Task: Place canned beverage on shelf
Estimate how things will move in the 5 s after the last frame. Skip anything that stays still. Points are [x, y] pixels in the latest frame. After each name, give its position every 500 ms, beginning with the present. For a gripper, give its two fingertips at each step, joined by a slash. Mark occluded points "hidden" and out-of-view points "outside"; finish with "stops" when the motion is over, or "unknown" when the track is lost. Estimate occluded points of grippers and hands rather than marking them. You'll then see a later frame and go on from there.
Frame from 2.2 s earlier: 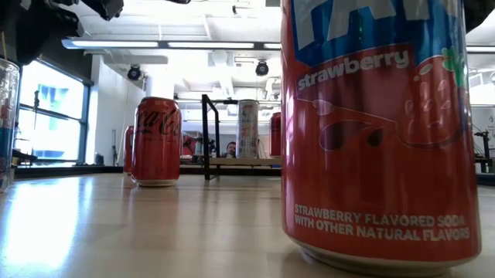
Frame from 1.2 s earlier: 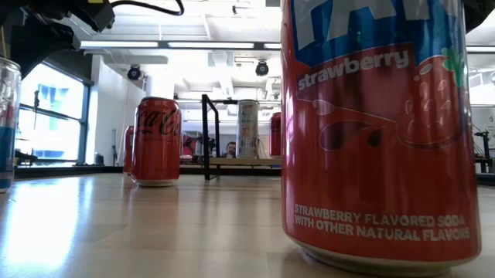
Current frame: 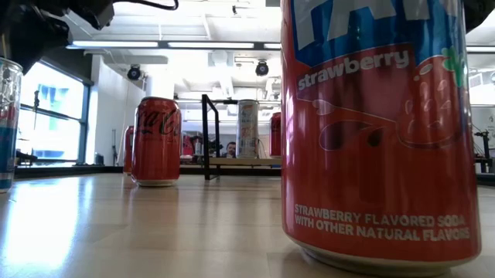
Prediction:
robot's left gripper: [18, 75]/outside [18, 75]/outside [18, 75]/outside [20, 75]/outside [15, 74]/outside [5, 81]/outside [7, 86]/outside [23, 79]/outside [25, 79]/outside [15, 80]/outside [23, 90]/outside

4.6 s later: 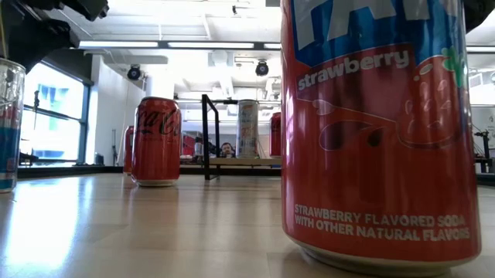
blue Red Bull can: [7, 126] [7, 126] [14, 120] [71, 101] [177, 110] [211, 133] [211, 138] [211, 138] [211, 137] [209, 137] [202, 136]
robot's left gripper: [15, 80]/outside [23, 91]/outside [8, 98]/outside [85, 76]/[59, 61] [189, 85]/[173, 75] [212, 119]/[200, 116] [226, 114]/[207, 109] [234, 77]/[220, 64] [189, 52]/[181, 38] [164, 38]/[156, 25] [158, 38]/[150, 25]
robot's right gripper: [292, 63]/[292, 63] [292, 63]/[292, 63] [292, 63]/[292, 63] [293, 56]/[293, 57] [316, 73]/[315, 73] [330, 82]/[330, 82] [330, 82]/[330, 82] [329, 82]/[326, 86] [287, 75]/[286, 91] [220, 101]/[229, 112] [207, 92]/[216, 105]

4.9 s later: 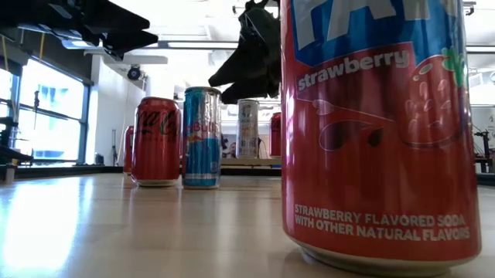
blue Red Bull can: [202, 137] [204, 133] [207, 128] [239, 77] hidden hidden hidden hidden hidden hidden hidden
robot's right gripper: [210, 92]/[219, 105] [195, 93]/[206, 107] [188, 106]/[198, 116] [229, 49]/[229, 57] [298, 82]/[298, 83] [305, 106]/[304, 109] [316, 106]/[313, 109] [314, 118]/[310, 121] [312, 116]/[309, 121] [307, 112]/[306, 117] [304, 104]/[304, 109]

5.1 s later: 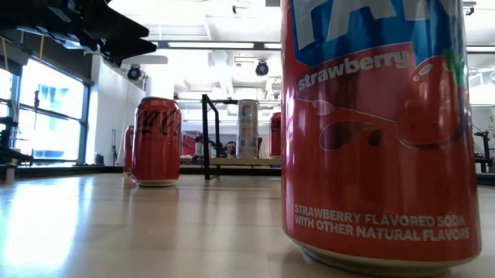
strawberry Fanta can: [378, 117] [378, 117] [378, 117] [378, 117] [378, 117] [378, 117] [378, 118] [378, 118] [360, 107] [346, 73] [346, 88]
robot's left gripper: [156, 47]/[149, 34] [157, 50]/[151, 38] [157, 51]/[151, 40] [160, 59]/[157, 52] [163, 70]/[159, 60] [164, 75]/[160, 66] [163, 75]/[158, 65] [163, 75]/[158, 65] [163, 76]/[158, 65] [163, 76]/[157, 66] [164, 73]/[159, 62]
robot's right gripper: [307, 104]/[308, 108] [326, 115]/[326, 115] [335, 110]/[335, 110] [331, 98]/[331, 98] [381, 10]/[359, 35] outside/[324, 8] outside/[304, 17] outside/[300, 61] [335, 21]/[283, 72] [340, 28]/[325, 37] [339, 76]/[336, 77]

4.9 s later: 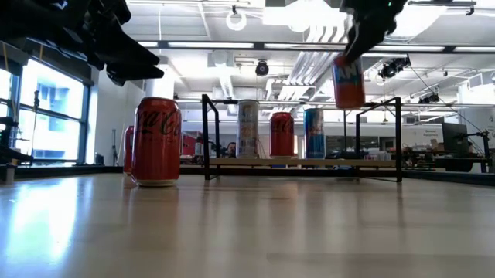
strawberry Fanta can: [349, 82] [335, 113] [338, 132] [339, 132] [339, 133] [340, 133] [343, 133] [346, 134] [346, 134] stops
robot's left gripper: [163, 73]/[159, 62] [164, 73]/[160, 63] [164, 73]/[159, 63] [165, 71]/[160, 60] [167, 64]/[163, 52] [174, 34]/[170, 23] [174, 35]/[171, 23] [174, 35]/[171, 23] [174, 35]/[171, 23] [174, 39]/[170, 28] [176, 58]/[173, 48]
robot's right gripper: [343, 69]/[339, 69] [330, 98]/[326, 105] [332, 119]/[328, 123] [335, 120]/[333, 125] [332, 80]/[336, 87] [326, 106]/[327, 106] [335, 123]/[335, 123] [332, 116]/[332, 116] [333, 127]/[333, 127] [347, 126]/[347, 126] [349, 125]/[349, 125]

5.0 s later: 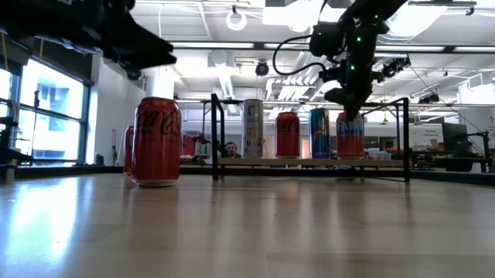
robot's left gripper: [176, 58]/[173, 48] [195, 83]/[195, 80] [218, 106]/[218, 105] [216, 109]/[216, 109] [214, 108]/[214, 108] [205, 81]/[205, 81] [185, 61]/[184, 59] [162, 74]/[156, 55] [161, 102]/[158, 88] [164, 108]/[162, 97] [156, 110]/[154, 102]
robot's right gripper: [349, 125]/[349, 125] [344, 113]/[344, 113] [340, 104]/[340, 104] [351, 126]/[351, 126] [336, 109]/[336, 109] [301, 107]/[301, 107] [295, 85]/[296, 89] [296, 84]/[297, 93] stops

